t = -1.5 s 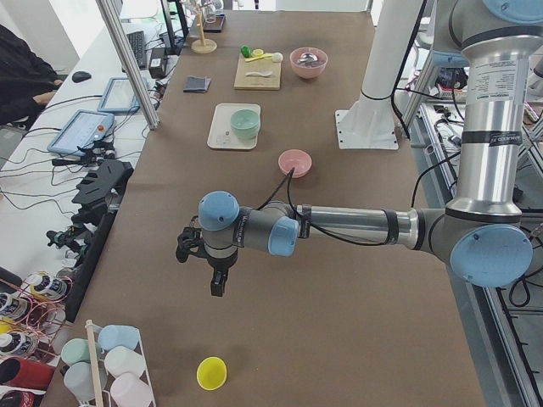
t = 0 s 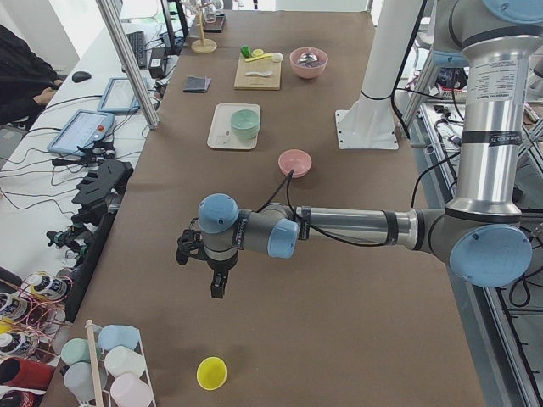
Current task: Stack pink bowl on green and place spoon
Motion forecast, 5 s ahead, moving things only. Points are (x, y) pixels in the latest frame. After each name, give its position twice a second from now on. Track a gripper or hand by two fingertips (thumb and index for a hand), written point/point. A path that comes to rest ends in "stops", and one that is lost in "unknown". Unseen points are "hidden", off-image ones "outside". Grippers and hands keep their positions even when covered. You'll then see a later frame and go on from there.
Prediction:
small pink bowl: (294, 163) (294, 163) (294, 163) (294, 163) (294, 163) (294, 163) (295, 162) (291, 157) (276, 144) (262, 130) (259, 127)
human hand: (52, 88)/(57, 92) (52, 90)/(57, 92) (53, 89)/(57, 91) (53, 86)/(58, 88) (53, 82)/(59, 85) (28, 59)/(34, 65) (11, 46)/(18, 51) (10, 49)/(17, 53) (6, 52)/(10, 56) (2, 55)/(4, 59) (1, 55)/(4, 59)
robot's left gripper: (221, 292)/(228, 263) (214, 286)/(222, 257) (204, 240)/(210, 214) (246, 175)/(244, 153) (280, 168)/(276, 149) (288, 178)/(285, 160) (297, 179)/(295, 163) (299, 172)/(298, 169) (285, 156)/(285, 155) (271, 140)/(271, 139) (268, 138)/(267, 137)
robot's right gripper: (257, 7)/(257, 1) (257, 7)/(257, 1) (257, 8)/(258, 2) (257, 10)/(258, 4) (253, 12)/(254, 6) (245, 24)/(247, 18) (244, 38)/(245, 31) (243, 42)/(245, 35) (243, 51)/(245, 43) (248, 69)/(249, 60) (253, 74)/(253, 65)

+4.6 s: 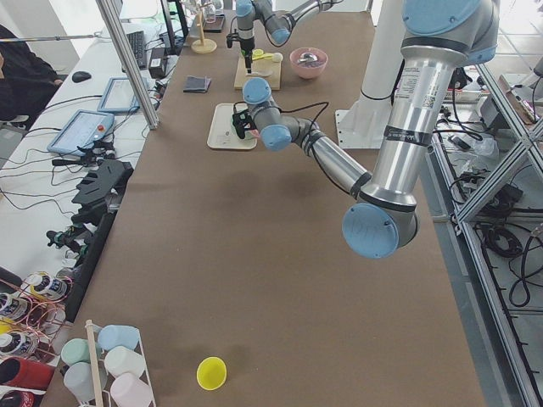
small pink bowl: (260, 127) (259, 127) (258, 126) (257, 126) (252, 122) (249, 119) (247, 118) stops
white spoon: (259, 74) (259, 74) (259, 74) (259, 74) (251, 67) (246, 63) (244, 62) (242, 61) (241, 61) (239, 60) (235, 63)
robot's left gripper: (270, 139)/(270, 138) (268, 138)/(267, 137) (267, 138)/(267, 137) (267, 137)/(267, 137) (266, 136)/(265, 135) (252, 123)/(252, 122) (248, 121)/(248, 120) (250, 124)/(250, 123) (251, 124)/(251, 123) (249, 127)/(247, 115) (229, 124)/(226, 104)
robot's right gripper: (249, 71)/(250, 62) (253, 74)/(254, 65) (255, 75)/(256, 69) (256, 75)/(256, 73) (249, 69)/(249, 68) (241, 64)/(241, 63) (240, 64)/(240, 62) (239, 63)/(239, 62) (239, 63)/(239, 62) (237, 63)/(238, 62) (228, 62)/(229, 61)

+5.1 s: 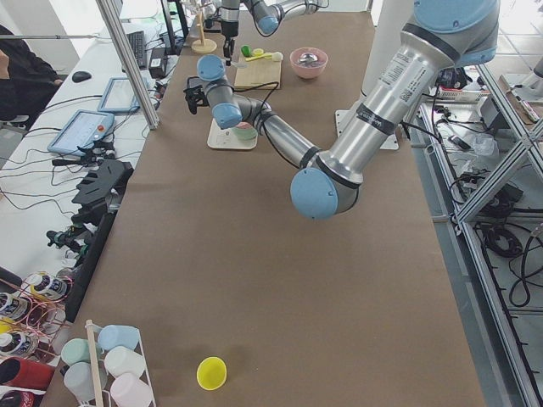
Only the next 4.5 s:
white spoon: (233, 64) (230, 90) (234, 103) (236, 110) (237, 116) stops
robot's left gripper: (223, 127)/(219, 106) (215, 158)/(212, 135) (214, 174)/(213, 150) (213, 177)/(212, 153) (197, 188)/(198, 163) (175, 229)/(183, 202) (189, 278)/(196, 248) (209, 298)/(213, 267) (218, 294)/(220, 263) (222, 287)/(224, 257)
robot's right gripper: (226, 65)/(227, 64) (219, 90)/(220, 89) (224, 103)/(225, 103) (230, 107)/(233, 104) (232, 89)/(237, 82) (238, 50)/(239, 40) (253, 15)/(252, 8) (263, 9)/(263, 3) stops

